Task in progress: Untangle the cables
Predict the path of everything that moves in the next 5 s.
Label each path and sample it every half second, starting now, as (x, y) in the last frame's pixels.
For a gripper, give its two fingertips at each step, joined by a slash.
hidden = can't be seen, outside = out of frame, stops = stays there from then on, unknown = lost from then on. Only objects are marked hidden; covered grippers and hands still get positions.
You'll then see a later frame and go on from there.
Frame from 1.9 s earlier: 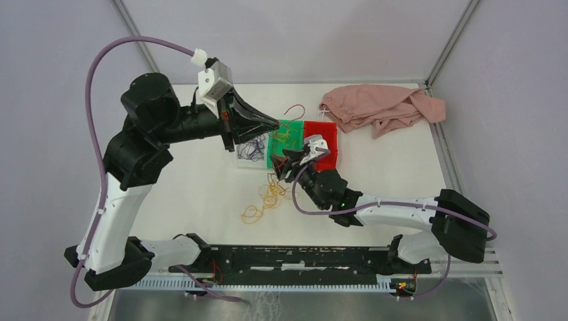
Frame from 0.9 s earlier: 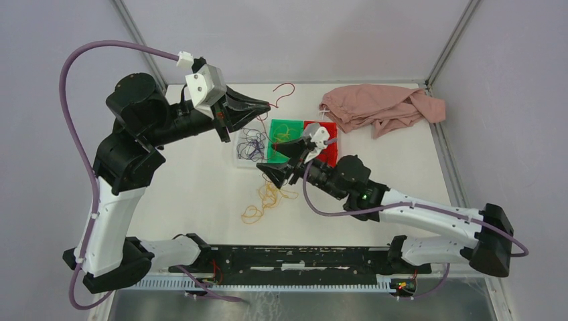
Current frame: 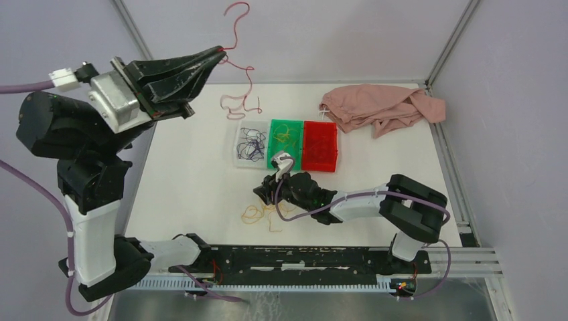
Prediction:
red cable: (238, 78) (209, 105) (269, 105) (302, 114) (319, 112) (328, 113) (328, 124) (322, 141) (319, 146) stops
robot's left gripper: (223, 48)/(223, 48) (195, 39)/(195, 39) (272, 87)/(272, 87) (310, 97)/(310, 97) (328, 97)/(328, 97) (342, 89)/(342, 89) (342, 103)/(342, 103) (326, 128)/(326, 128) (314, 145)/(315, 146) (313, 123)/(323, 143) (265, 137)/(275, 163)
robot's right gripper: (254, 189)/(262, 183) (255, 183)/(266, 175) (258, 157)/(271, 147) (328, 143)/(347, 142) (352, 149)/(371, 151) (354, 148)/(374, 151) (357, 150)/(377, 153) (360, 151)/(379, 154) (359, 152)/(378, 155) (353, 153)/(372, 155) (334, 158)/(353, 156)

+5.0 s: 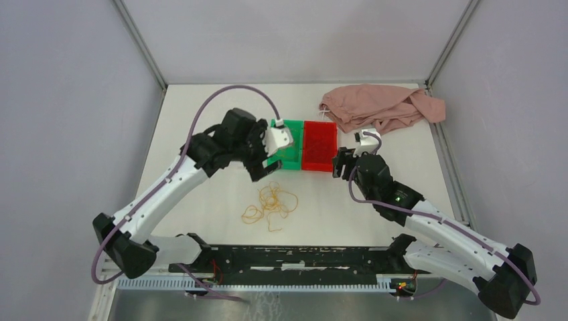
yellow cable: (274, 201) (274, 201) (274, 201) (274, 201) (274, 199) (274, 187) (273, 184) (277, 181) (270, 170) (271, 155) (268, 125)
yellow cable: (264, 209) (264, 209) (264, 209) (264, 209) (262, 211) (276, 201) (276, 204) (283, 199) (274, 183) (269, 186) (278, 163)
robot's left gripper: (262, 146)/(272, 172) (245, 188)/(247, 208) (258, 183)/(252, 202) (264, 195)/(260, 202) (259, 192)/(259, 192) (264, 165)/(264, 165) (270, 154)/(270, 154) (272, 150)/(272, 150) (273, 137)/(273, 137) (275, 104)/(275, 104) (246, 44)/(246, 44)
robot's right gripper: (333, 158)/(352, 156) (329, 160)/(347, 157) (329, 161)/(345, 159) (330, 161)/(344, 160) (324, 162)/(337, 161) (288, 160)/(303, 152) (269, 169)/(277, 153) (271, 163)/(278, 149) (257, 155)/(262, 149) (258, 170)/(263, 166) (263, 182)/(268, 179)

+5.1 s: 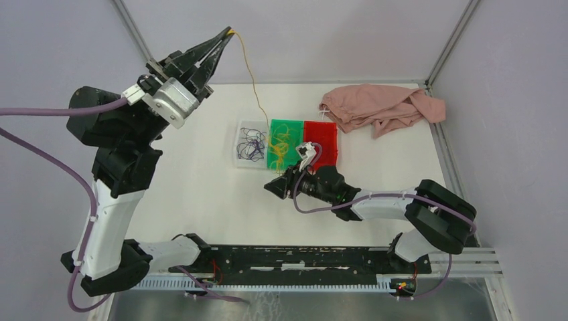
yellow cable: (265, 115) (226, 100) (208, 105) (212, 121) (236, 126) (234, 128) (232, 132) (238, 133) (234, 133) (219, 139) (222, 133)
yellow cable: (280, 153) (250, 142) (225, 148) (216, 163) (250, 168) (247, 166) (243, 170) (252, 171) (246, 170) (231, 176) (232, 165)
robot's left gripper: (232, 29)/(232, 29) outside outside (192, 20)/(192, 20) (208, 41)/(208, 41) (210, 43)/(210, 43) (211, 43)/(211, 43) (211, 43)/(211, 43) (204, 50)/(204, 50) (191, 52)/(191, 52) (197, 56)/(197, 56)
robot's right gripper: (265, 186)/(272, 182) (278, 191)/(286, 185) (292, 193)/(300, 189) (250, 162)/(261, 151) (252, 163)/(257, 158) (251, 167)/(261, 158) (257, 163)/(267, 153) (249, 167)/(257, 157) (268, 158)/(269, 157) (276, 163)/(289, 154) (242, 172)/(254, 159)

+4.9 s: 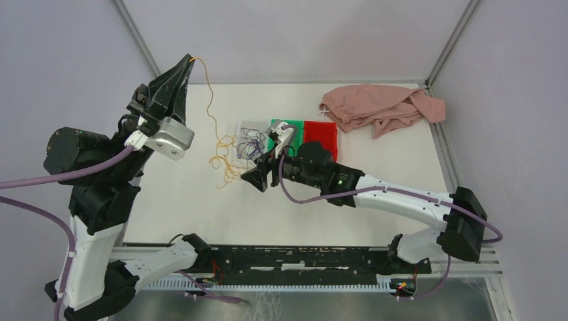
yellow cable: (221, 134) (229, 132) (226, 146) (228, 145) (237, 137) (245, 129) (278, 116) (171, 148) (173, 156) (223, 129) (238, 145)
yellow cable: (230, 167) (241, 162) (238, 184) (240, 180) (254, 172) (268, 165) (318, 175) (215, 197) (174, 212) (267, 191) (273, 196)
robot's left gripper: (197, 55)/(197, 55) (198, 57)/(198, 57) (200, 60)/(200, 60) (200, 60)/(200, 60) (198, 60)/(198, 60) (180, 47)/(180, 47) (184, 12)/(184, 12) (84, 8)/(84, 8) (151, 7)/(151, 7) (142, 13)/(142, 13) (191, 48)/(191, 48)
robot's right gripper: (243, 174)/(255, 160) (253, 160)/(261, 153) (249, 174)/(262, 158) (257, 177)/(267, 160) (250, 157)/(254, 152) (280, 153)/(280, 153) (318, 152)/(318, 152) (307, 178)/(318, 171) (233, 174)/(244, 156) (223, 172)/(224, 171) (241, 175)/(252, 161)

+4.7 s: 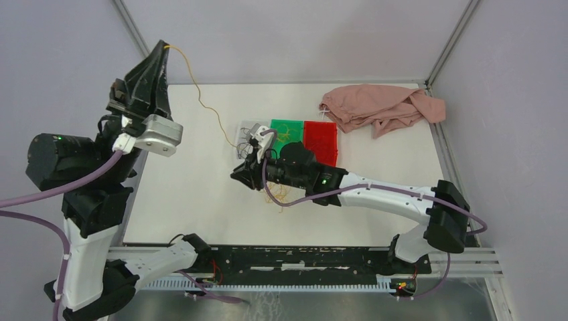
yellow cable: (237, 141) (239, 149) (241, 152) (250, 169) (257, 188) (258, 189) (258, 185) (254, 190) (251, 186) (253, 184) (260, 185)
yellow cable: (276, 192) (270, 200) (269, 202) (263, 197) (257, 200) (257, 205) (261, 205) (255, 205) (253, 203) (253, 201) (263, 211)
robot's left gripper: (172, 40)/(172, 40) (193, 49)/(193, 49) (195, 50)/(195, 50) (226, 102)/(229, 105) (260, 165)/(262, 170) (250, 167)/(259, 184) (246, 164)/(260, 190) (261, 179)/(261, 179) (261, 174)/(261, 174) (266, 172)/(266, 172) (268, 179)/(268, 179)
robot's right gripper: (231, 175)/(234, 170) (243, 181)/(255, 167) (245, 186)/(250, 181) (246, 175)/(246, 175) (249, 169)/(249, 169) (254, 168)/(254, 168) (251, 167)/(251, 167) (247, 173)/(247, 172) (256, 183)/(263, 167) (252, 190)/(259, 177) (253, 178)/(262, 167)

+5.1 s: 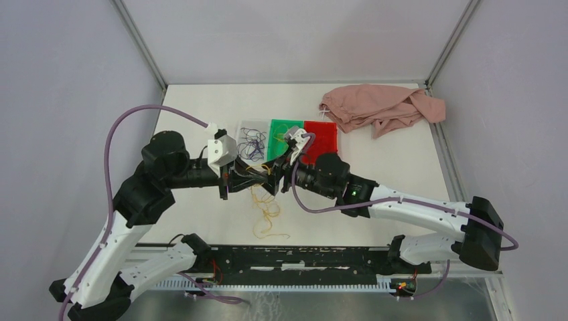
yellow cable: (263, 185) (264, 167) (264, 132) (279, 128) (292, 126) (292, 126) (285, 115) (284, 127) (284, 139) stops
yellow cable: (267, 217) (279, 224) stops
robot's left gripper: (269, 178)/(269, 178) (271, 152)/(271, 152) (253, 97)/(253, 97) (274, 98)/(274, 98) (287, 93)/(287, 93) (288, 83)/(288, 83) (283, 77)/(283, 77) (288, 99)/(288, 99) (291, 114)/(291, 114) (288, 131)/(288, 131) (285, 130)/(293, 142)
robot's right gripper: (252, 176)/(262, 165) (253, 188)/(263, 179) (267, 194)/(277, 187) (300, 168)/(316, 165) (326, 164)/(343, 163) (329, 166)/(347, 165) stops

